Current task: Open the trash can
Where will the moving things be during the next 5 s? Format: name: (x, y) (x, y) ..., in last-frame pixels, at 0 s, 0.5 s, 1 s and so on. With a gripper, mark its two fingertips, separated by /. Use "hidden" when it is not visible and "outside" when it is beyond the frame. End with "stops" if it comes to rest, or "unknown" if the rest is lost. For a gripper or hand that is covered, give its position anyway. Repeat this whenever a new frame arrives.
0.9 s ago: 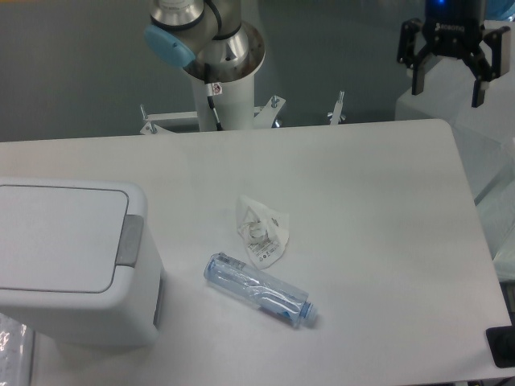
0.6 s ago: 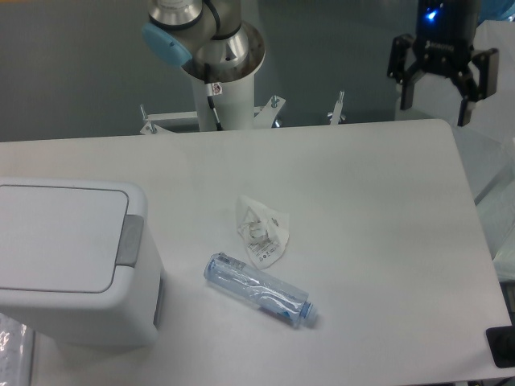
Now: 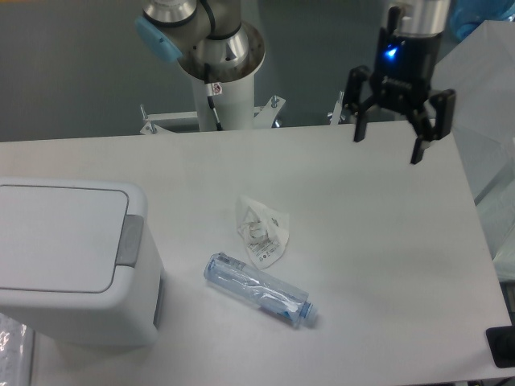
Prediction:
gripper: (417, 162)/(363, 143) (363, 184)/(303, 166) (302, 200)/(240, 185) (255, 221)/(189, 208) (225, 242)/(159, 230) (203, 250)/(138, 236) (196, 254)/(132, 241) (196, 257)/(133, 243) (197, 258)/(134, 245) (198, 260)/(135, 247) (199, 262)/(137, 249)

